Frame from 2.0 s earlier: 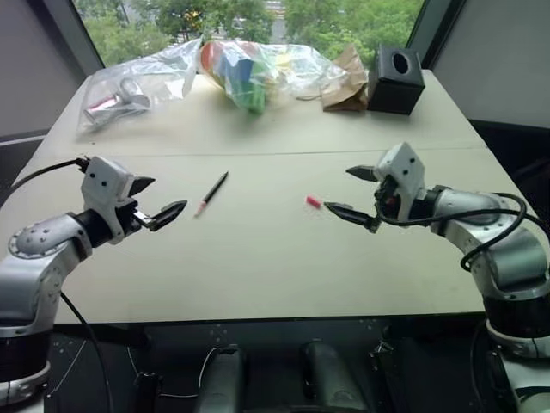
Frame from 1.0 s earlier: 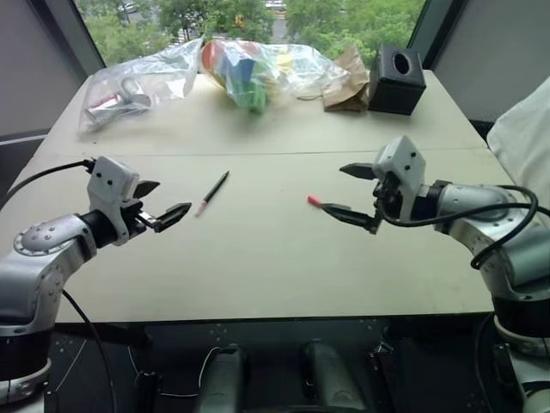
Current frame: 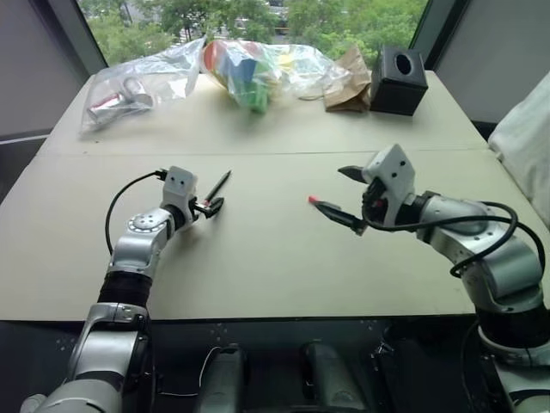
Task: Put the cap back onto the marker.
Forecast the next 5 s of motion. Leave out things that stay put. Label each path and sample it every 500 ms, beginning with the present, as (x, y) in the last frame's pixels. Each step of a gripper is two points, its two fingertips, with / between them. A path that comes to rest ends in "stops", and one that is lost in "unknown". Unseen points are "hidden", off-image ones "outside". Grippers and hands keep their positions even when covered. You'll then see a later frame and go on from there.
black marker with pink end: (212, 194) (209, 192) (213, 190) (219, 187) (215, 182) (213, 182) (226, 186) stops
red marker cap: (314, 202) (314, 202) (314, 202) (314, 202) (314, 202) (314, 200) (319, 207) (318, 213) (318, 214) (317, 214) (313, 214)
left gripper: (196, 188)/(224, 198) (203, 188)/(215, 193) (211, 188)/(217, 192) (217, 185)/(223, 190) (213, 181)/(220, 186) (211, 181)/(218, 186) (225, 182)/(230, 189) stops
right gripper: (337, 169)/(313, 202) (336, 169)/(312, 202) (336, 172)/(310, 202) (331, 181)/(305, 204) (322, 188)/(301, 204) (314, 193)/(303, 200) (317, 202)/(311, 206) (321, 202)/(308, 213) (326, 204)/(311, 216) (327, 209)/(313, 221) (322, 208)/(308, 220)

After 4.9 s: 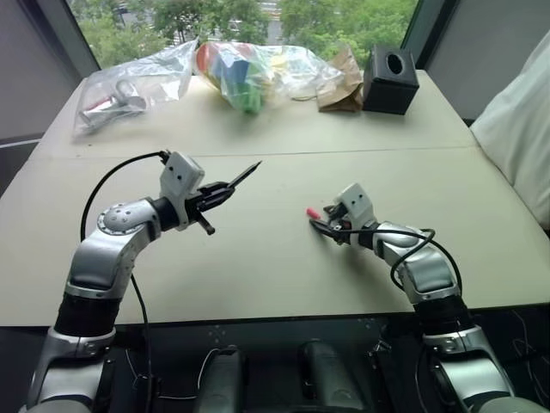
black marker with pink end: (229, 187) (229, 187) (233, 187) (243, 206) (249, 214) (253, 213) (254, 213) (262, 219) (265, 225) (263, 219) (263, 219)
red marker cap: (314, 214) (310, 213) (312, 214) (309, 203) (307, 201) (305, 202) (302, 203) (302, 213) (302, 223) (302, 216) (302, 215)
left gripper: (229, 182)/(235, 189) (229, 182)/(235, 189) (232, 183)/(238, 190) (242, 203)/(246, 210) (248, 210)/(251, 218) (252, 209)/(255, 217) (253, 210)/(257, 218) (261, 216)/(263, 224) (264, 221)/(265, 229) (262, 215)/(263, 223) (263, 214)/(264, 222)
right gripper: (323, 208)/(308, 220) (316, 209)/(306, 219) (315, 212)/(310, 217) (312, 199)/(308, 206) (309, 197)/(307, 205) (307, 197)/(304, 206) (304, 199)/(302, 206) (305, 209)/(303, 218) (303, 219)/(302, 227) (303, 211)/(302, 221) (303, 210)/(302, 220)

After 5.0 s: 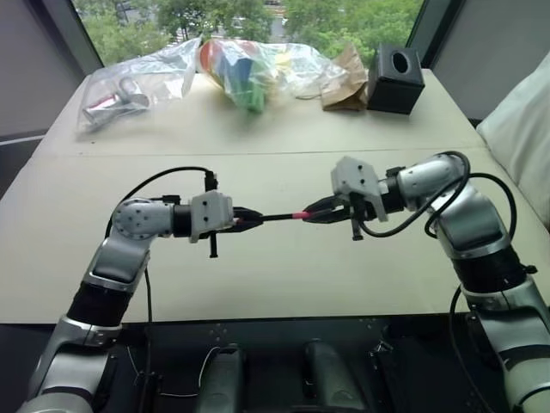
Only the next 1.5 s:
black marker with pink end: (263, 219) (249, 225) (209, 227) (170, 228)
red marker cap: (302, 215) (284, 214) (233, 210) (181, 205)
left gripper: (263, 214)/(264, 222) (247, 222)/(248, 230) (204, 226)/(213, 231) (161, 230)/(178, 232)
right gripper: (303, 210)/(302, 220) (295, 211)/(299, 243) (297, 188)/(294, 219) (299, 165)/(289, 195)

